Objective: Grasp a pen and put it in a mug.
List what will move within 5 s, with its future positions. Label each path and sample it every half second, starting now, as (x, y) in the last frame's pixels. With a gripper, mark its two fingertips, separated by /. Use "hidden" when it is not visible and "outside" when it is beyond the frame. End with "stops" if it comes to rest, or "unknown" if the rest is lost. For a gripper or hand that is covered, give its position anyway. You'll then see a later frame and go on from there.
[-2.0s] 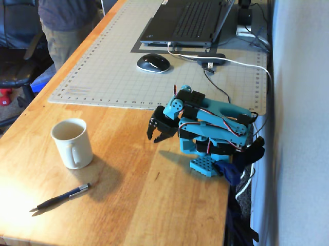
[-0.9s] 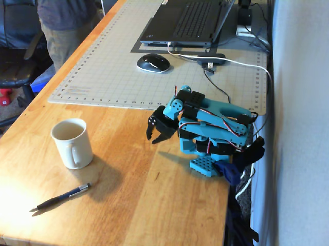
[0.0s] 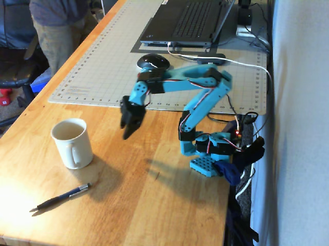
blue and black pen: (61, 198) (61, 198) (61, 198) (61, 198) (61, 198) (61, 198) (62, 199) (62, 204) (68, 188) (77, 166) (85, 145)
black robot gripper: (122, 128)/(124, 139) (97, 155)/(98, 168) (84, 169)/(84, 183) (63, 174)/(62, 189) (57, 179)/(56, 194) (61, 189)/(61, 204) (63, 195)/(63, 207) (64, 202)/(64, 207) (70, 185)/(71, 190) (78, 163)/(80, 168) (85, 140)/(88, 146)

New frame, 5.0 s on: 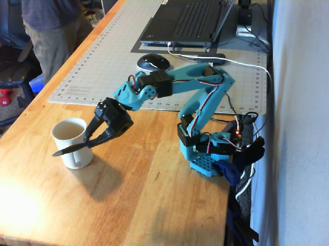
blue and black pen: (85, 145) (81, 128) (77, 111) (73, 94) (73, 109) (72, 121) (70, 135) stops
black robot gripper: (85, 140)/(88, 146) (81, 124)/(83, 128) (77, 107)/(77, 110) (73, 90)/(71, 92) (73, 105)/(70, 107) (71, 118)/(69, 120) (70, 117)/(62, 121) (76, 106)/(64, 107) (90, 99)/(80, 86) (108, 111)/(104, 101) (128, 128)/(130, 125)

